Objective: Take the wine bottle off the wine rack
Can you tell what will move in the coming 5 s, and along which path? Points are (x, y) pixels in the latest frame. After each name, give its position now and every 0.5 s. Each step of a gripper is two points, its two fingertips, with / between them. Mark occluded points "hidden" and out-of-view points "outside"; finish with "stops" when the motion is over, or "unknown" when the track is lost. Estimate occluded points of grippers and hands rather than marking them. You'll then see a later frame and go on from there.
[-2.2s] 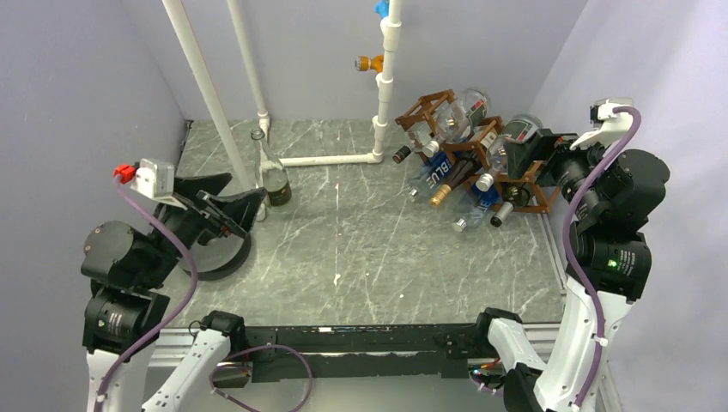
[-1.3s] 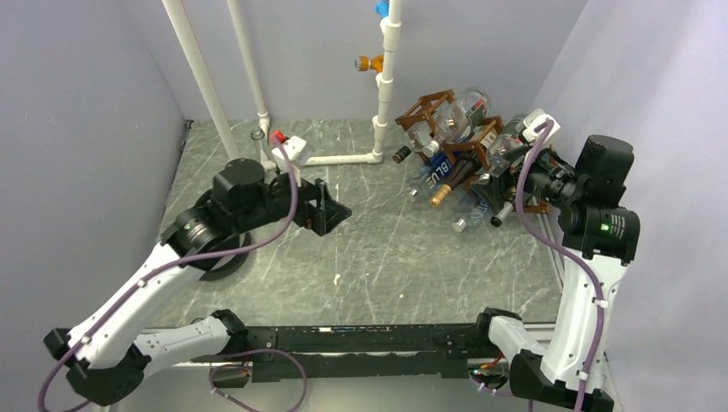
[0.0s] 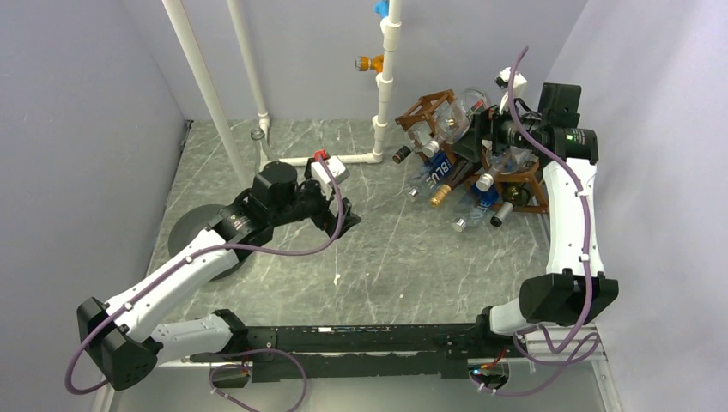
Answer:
robot's left gripper: (338, 191)/(359, 218) (361, 188)/(379, 206) (398, 159)/(423, 159) (406, 152)/(432, 152) (407, 142)/(431, 142) (412, 139)/(433, 136) (418, 142)/(435, 137) (428, 139)/(444, 135) (429, 142)/(444, 137) (434, 144)/(447, 140) (438, 146)/(448, 142)
robot's right gripper: (451, 146)/(475, 135) (456, 149)/(478, 148) (470, 147)/(491, 148) (481, 149)/(501, 150) stops

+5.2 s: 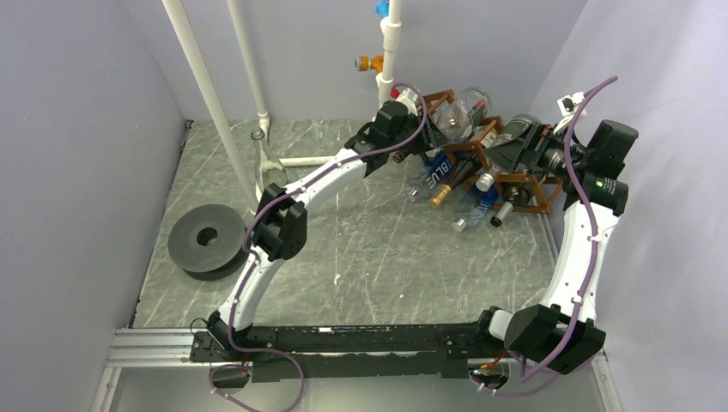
clear glass bottle with dark label: (458, 118) (457, 118) (453, 126) (451, 127) (450, 127) (448, 127) (448, 127) (447, 129) (445, 129) (442, 126) (438, 124)
robot's left gripper: (441, 145)/(449, 142) (437, 143)/(445, 141) (428, 135)/(436, 133) (426, 134)/(435, 134) (421, 136)/(429, 137) (419, 137)/(427, 138) (418, 136)/(426, 138) (418, 136)/(426, 138) (417, 136)/(425, 137) (415, 133)/(422, 133) (412, 125)/(420, 125)
robot's right gripper: (485, 150)/(505, 149) (485, 150)/(505, 149) (485, 150)/(505, 150) (474, 150)/(496, 140) (464, 104)/(490, 99) (461, 98)/(484, 108) (456, 98)/(476, 108) (454, 101)/(474, 112) (453, 104)/(471, 114) (452, 105)/(468, 112) (449, 99)/(464, 107)

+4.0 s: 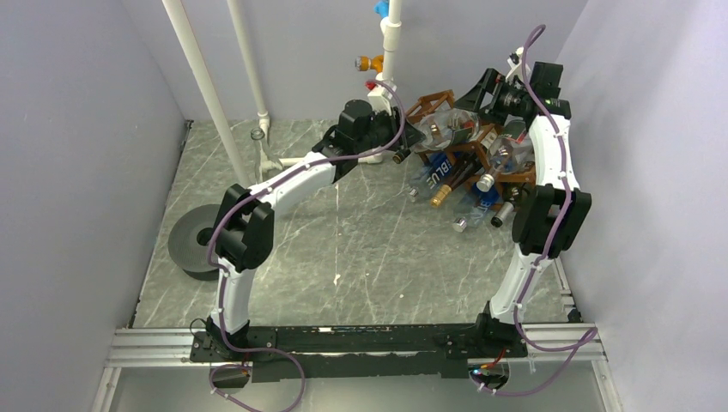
clear glass bottle with dark label: (445, 129) (441, 126) (438, 124) (431, 121) (416, 126) (392, 146) (368, 174) (355, 199) (343, 225) (338, 236) (338, 237)
robot's left gripper: (417, 136)/(425, 137) (414, 132)/(422, 132) (412, 125)/(419, 125) (403, 117)/(411, 118) (389, 113)/(398, 114) (364, 132)/(373, 134) (338, 163)/(347, 165) (322, 193)/(331, 195) (313, 224)/(323, 226) (310, 240)/(319, 242) (309, 243)/(319, 245)
robot's right gripper: (453, 104)/(470, 114) (452, 105)/(467, 112) (449, 99)/(463, 107) (440, 99)/(453, 107) (429, 103)/(439, 115) (401, 127)/(411, 139) (374, 155)/(383, 169) (352, 182)/(364, 194) (337, 203)/(353, 209) (331, 217)/(350, 220) (329, 217)/(349, 216)

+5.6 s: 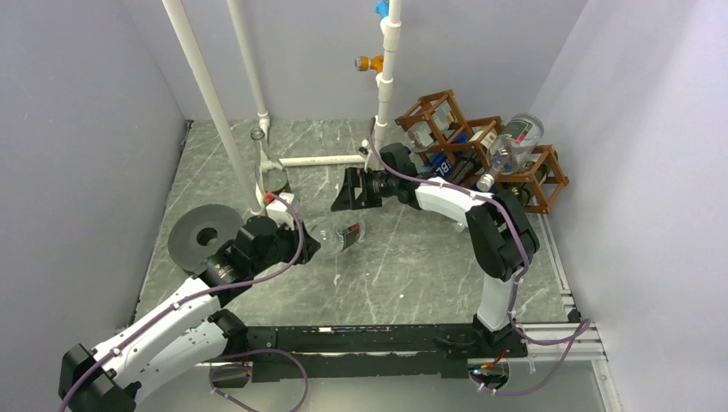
clear glass bottle with dark label: (338, 237) (334, 240) (331, 242) (334, 246) (338, 250) (338, 250) (338, 250) (338, 250) (335, 248) (327, 216) (325, 180)
robot's left gripper: (309, 242)/(319, 244) (313, 228)/(323, 231) (325, 213)/(334, 216) (331, 217)/(341, 222) (328, 209)/(353, 224) (317, 211)/(346, 225) (317, 218)/(347, 229) (325, 223)/(348, 229) (330, 221)/(343, 225) (322, 187)/(334, 191) (323, 139)/(334, 142)
robot's right gripper: (331, 209)/(349, 208) (334, 198)/(351, 186) (356, 201)/(362, 173) (378, 220)/(377, 188) (385, 223)/(383, 191) (389, 227)/(384, 195) stops

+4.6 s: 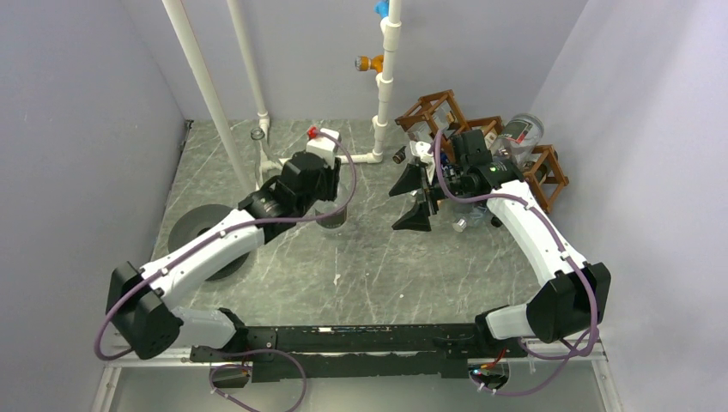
clear glass bottle with dark label: (330, 201) (323, 171) (317, 140) (305, 126) (294, 125) (291, 126) stops
robot's left gripper: (324, 173)/(336, 177) (320, 128)/(332, 131) (314, 108)/(325, 110) (301, 97)/(312, 97) (291, 98)/(302, 98) (288, 101)/(298, 100) (271, 79)/(294, 76) (277, 75)/(307, 71) (309, 89)/(337, 92) (322, 149)/(344, 155) (317, 175)/(337, 184)
robot's right gripper: (392, 226)/(389, 195) (393, 227)/(390, 195) (394, 228)/(389, 196) (394, 230)/(390, 199) (394, 231)/(389, 199) (395, 231)/(389, 199) (395, 231)/(389, 199) (396, 232)/(391, 201) (405, 230)/(401, 194) (431, 229)/(437, 189) (460, 219)/(481, 188)

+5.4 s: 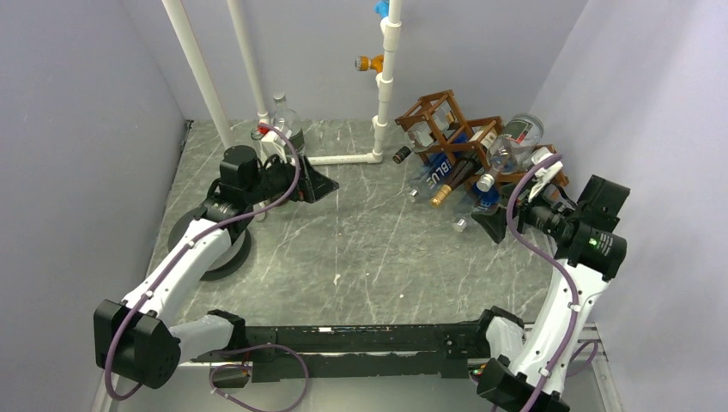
robot's left gripper: (317, 180)/(337, 184) (333, 195)/(348, 196) (348, 210)/(363, 214) (346, 206)/(362, 214) (334, 211)/(352, 224) (333, 213)/(350, 227) (331, 211)/(347, 228) (326, 207)/(342, 224) (323, 204)/(339, 221) stops
robot's right gripper: (473, 213)/(500, 188) (474, 202)/(504, 186) (480, 178)/(499, 173) (485, 169)/(505, 167) (500, 168)/(523, 176) (501, 174)/(519, 192) (500, 160)/(515, 185) (491, 158)/(504, 185) (484, 160)/(493, 184) (483, 162)/(491, 183) (486, 161)/(492, 178)

